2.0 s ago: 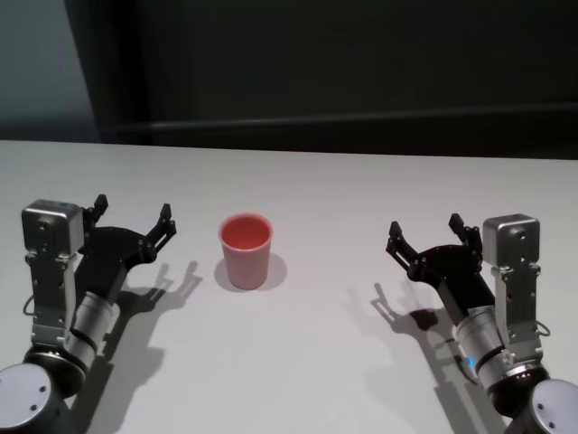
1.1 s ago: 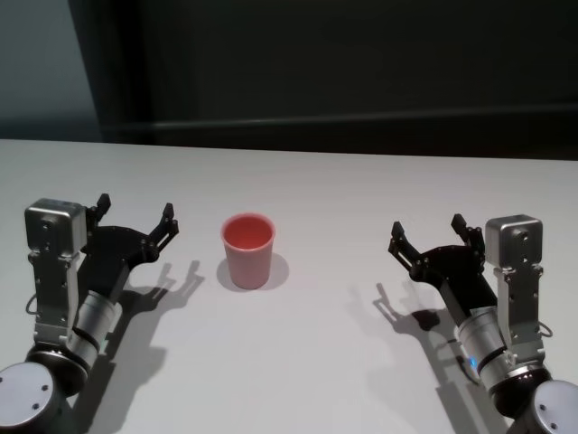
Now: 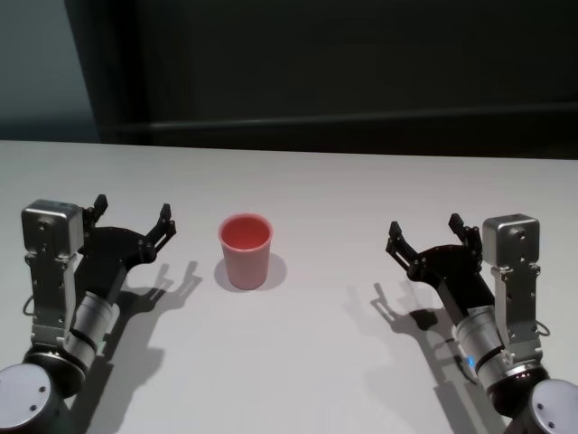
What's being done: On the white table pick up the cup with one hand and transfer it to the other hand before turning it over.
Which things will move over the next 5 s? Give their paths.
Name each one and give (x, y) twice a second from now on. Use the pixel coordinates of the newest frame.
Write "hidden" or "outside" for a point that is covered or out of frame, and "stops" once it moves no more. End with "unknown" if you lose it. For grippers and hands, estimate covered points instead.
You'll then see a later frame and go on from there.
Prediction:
robot's left gripper: (136, 206) (136, 205) (132, 200) (116, 183) (134, 174) (187, 197) (219, 224) (232, 246) (234, 247) (238, 252) (234, 260)

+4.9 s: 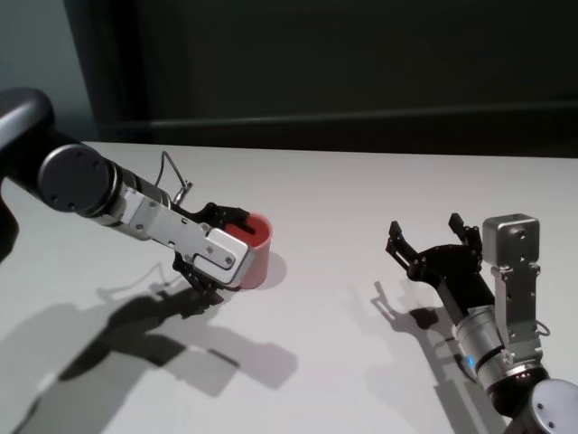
pink cup: (247, 250) (247, 250) (244, 250) (248, 237) (257, 217) (266, 197) (285, 167) (306, 135) (325, 105) (338, 88) (346, 77)
robot's left gripper: (235, 258) (235, 261) (233, 267) (230, 270) (237, 260) (255, 229) (281, 191) (305, 172) (323, 130) (337, 106) (348, 94)

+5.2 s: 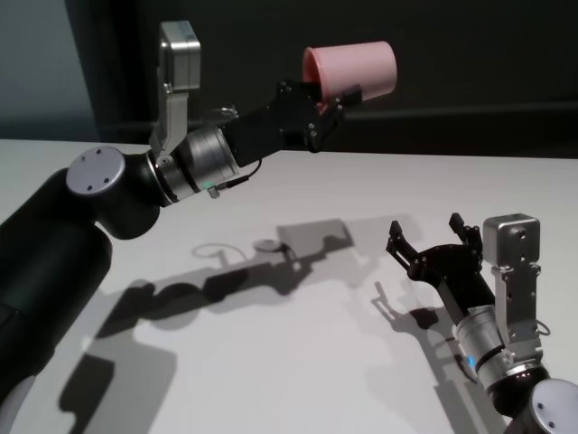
robot's right gripper: (426, 228) (426, 228) (426, 228) (414, 205) (426, 180) (428, 165) (418, 150) (416, 130) (416, 112) (402, 95) (394, 86)

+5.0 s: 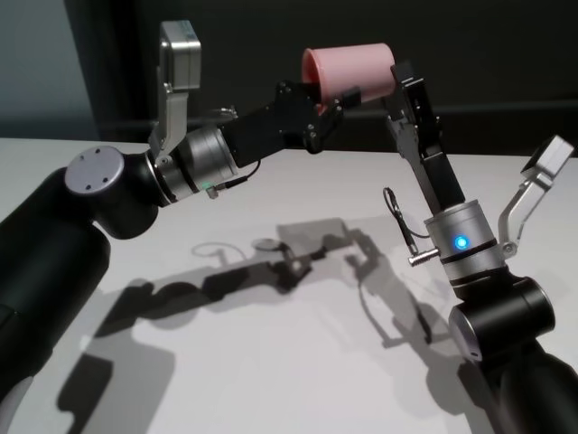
robot's right gripper: (394, 86) (389, 78) (386, 73) (380, 70) (374, 69) stops

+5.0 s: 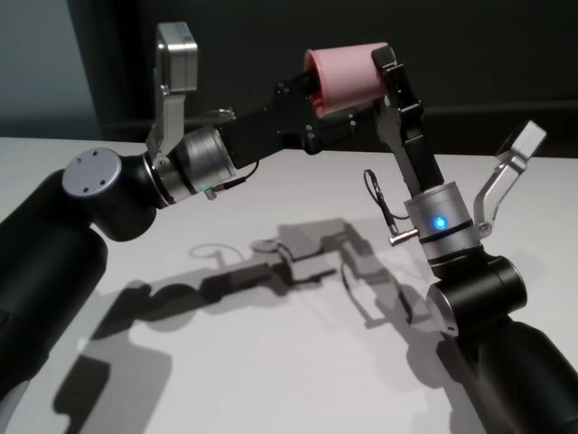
robot's left gripper: (351, 93) (346, 95) (339, 105) (318, 114) (299, 118) (267, 109) (219, 114) (178, 128) (153, 140) (157, 160) (160, 178)

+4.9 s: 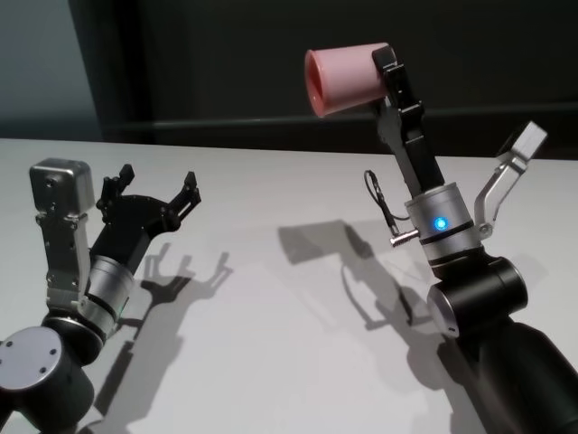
pink cup: (350, 78) (347, 78) (347, 78) (348, 78) (349, 78) (355, 76) (349, 78) (331, 104) (321, 119) (308, 137) (292, 160)
robot's left gripper: (159, 176) (161, 188) stops
robot's right gripper: (373, 67) (373, 67) (373, 67) (373, 67) (373, 67) (381, 61) (374, 63) (354, 84) (340, 99) (320, 118) (299, 140)

